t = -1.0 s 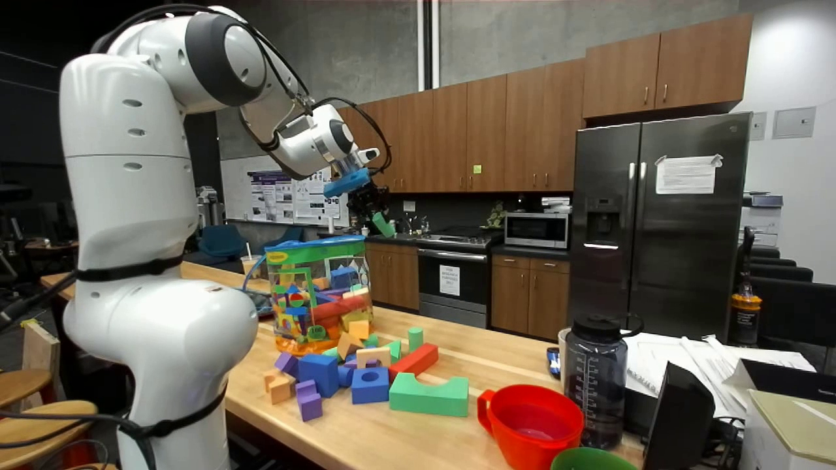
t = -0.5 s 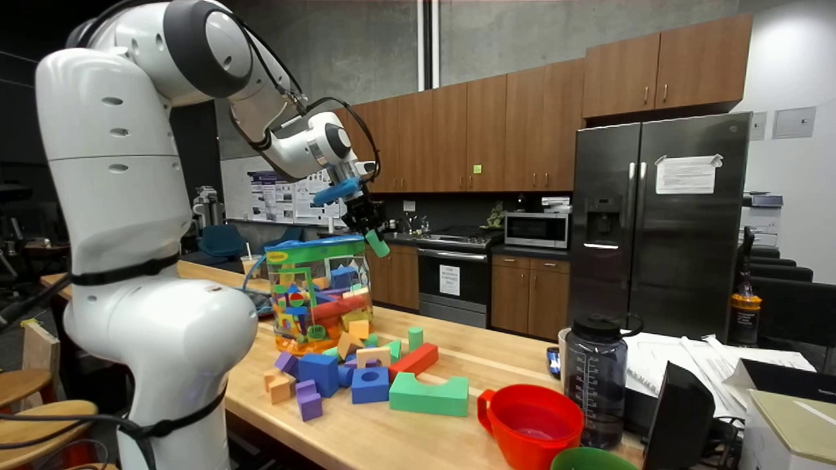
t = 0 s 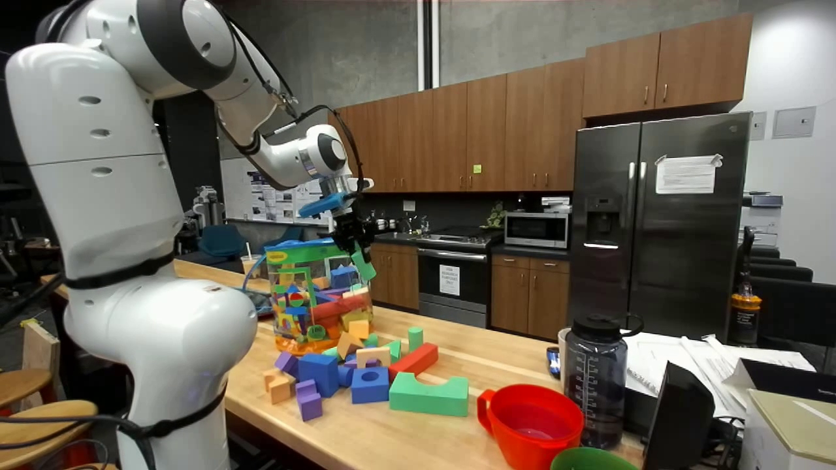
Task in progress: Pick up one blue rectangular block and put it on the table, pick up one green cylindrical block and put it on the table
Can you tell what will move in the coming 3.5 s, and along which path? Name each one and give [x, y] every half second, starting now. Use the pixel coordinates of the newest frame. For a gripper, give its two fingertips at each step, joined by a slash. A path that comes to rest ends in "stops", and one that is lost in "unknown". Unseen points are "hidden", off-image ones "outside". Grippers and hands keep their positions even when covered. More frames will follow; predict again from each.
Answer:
green cylindrical block: [362, 265] [349, 285] [336, 303] [330, 314] [325, 317] [321, 324] [317, 332] [275, 355]
gripper: [368, 263]/[357, 265] [351, 285]/[340, 286] [340, 301]/[330, 302] [335, 313]/[326, 313] [329, 317]/[320, 316] [324, 316]/[315, 315] [322, 316]/[310, 315] [328, 309]/[306, 307]

